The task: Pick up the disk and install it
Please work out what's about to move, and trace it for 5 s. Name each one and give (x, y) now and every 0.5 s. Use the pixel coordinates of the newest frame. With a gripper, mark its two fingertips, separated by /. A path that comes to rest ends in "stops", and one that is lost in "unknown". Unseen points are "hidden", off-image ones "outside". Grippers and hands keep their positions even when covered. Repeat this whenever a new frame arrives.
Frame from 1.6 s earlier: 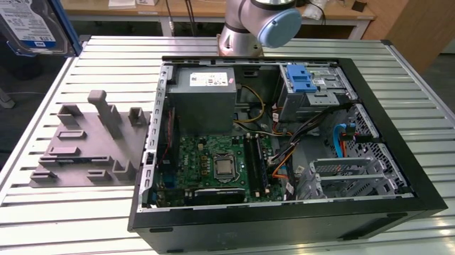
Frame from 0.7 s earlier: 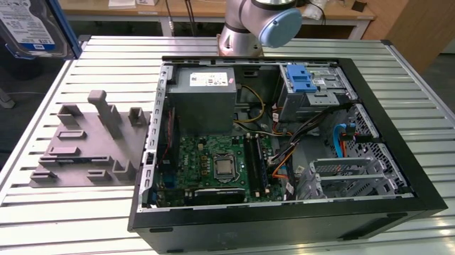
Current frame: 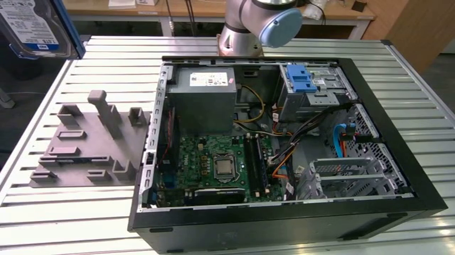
hard disk in blue caddy: (31, 18) (34, 18) (37, 19) (40, 20) (42, 22) (44, 23) (48, 25) (53, 26) (57, 28) (59, 30) (63, 32)
gripper: outside outside outside outside outside outside outside outside outside outside/(19, 2) outside/(22, 4)

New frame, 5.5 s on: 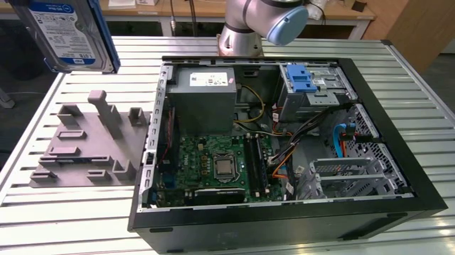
hard disk in blue caddy: (67, 34) (73, 35) (80, 36) (87, 37) (96, 37) (105, 37) (115, 37) (124, 38) (135, 38) (146, 38) (157, 38)
gripper: outside/(28, 5) outside/(34, 6) outside/(41, 8) outside/(49, 8) outside/(57, 9) outside/(67, 9) (86, 0)/(79, 9) (99, 1)/(92, 10) (112, 2)/(106, 11) (123, 2)/(117, 11) (134, 2)/(129, 11)

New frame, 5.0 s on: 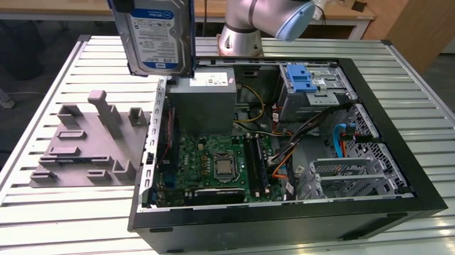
hard disk in blue caddy: (157, 38) (166, 38) (174, 38) (181, 38) (183, 38) (183, 38) (184, 37) (187, 37) (189, 37) (191, 40) (196, 42)
gripper: (134, 2)/(129, 11) (143, 3)/(139, 12) (153, 3)/(149, 12) (160, 3)/(157, 12) (162, 3)/(158, 12) (162, 3)/(158, 12) (162, 3)/(158, 12) (164, 3)/(161, 12) (168, 4)/(165, 13) (169, 7)/(166, 16) (174, 8)/(172, 17)

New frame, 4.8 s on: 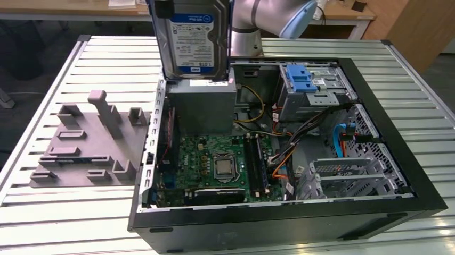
hard disk in blue caddy: (193, 41) (203, 42) (215, 43) (227, 43) (238, 45) (244, 48) (253, 50) (261, 52) stops
gripper: (172, 8)/(169, 17) (181, 8)/(178, 18) (193, 9)/(192, 19) (207, 10)/(206, 19) (218, 12)/(218, 21) (224, 15)/(224, 25) (233, 18)/(234, 28) (240, 20)/(241, 30) stops

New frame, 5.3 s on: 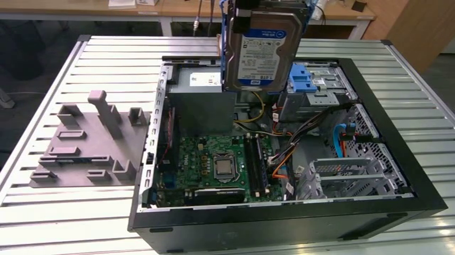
hard disk in blue caddy: (262, 54) (264, 62) (268, 65) (272, 70) (277, 76) (283, 83) (289, 90) (295, 97) (301, 105) (308, 114) (318, 119)
gripper: (241, 22)/(242, 32) (242, 30)/(243, 41) (245, 33)/(246, 44) (251, 36)/(252, 47) (252, 44)/(254, 56) (255, 52)/(257, 66) (267, 56)/(270, 69) (273, 62)/(276, 76) (276, 75)/(279, 89) (282, 84)/(286, 99) (294, 89)/(298, 105)

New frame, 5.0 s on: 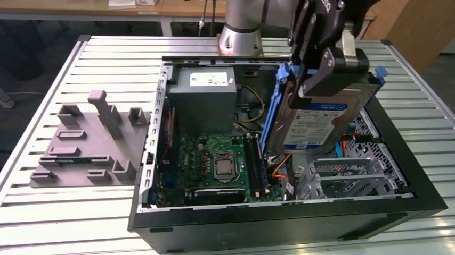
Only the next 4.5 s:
hard disk in blue caddy: (318, 119) (327, 126) (338, 130) (355, 131) (362, 132) (363, 133) (369, 133) (380, 134) (383, 135) (386, 136)
gripper: (294, 89)/(298, 105) (301, 97)/(306, 114) (314, 100)/(320, 117) (332, 100)/(338, 117) (337, 101)/(344, 117) (337, 103)/(345, 119) (344, 103)/(352, 120) (353, 104)/(362, 120) (357, 105)/(365, 122) (360, 107)/(369, 123)

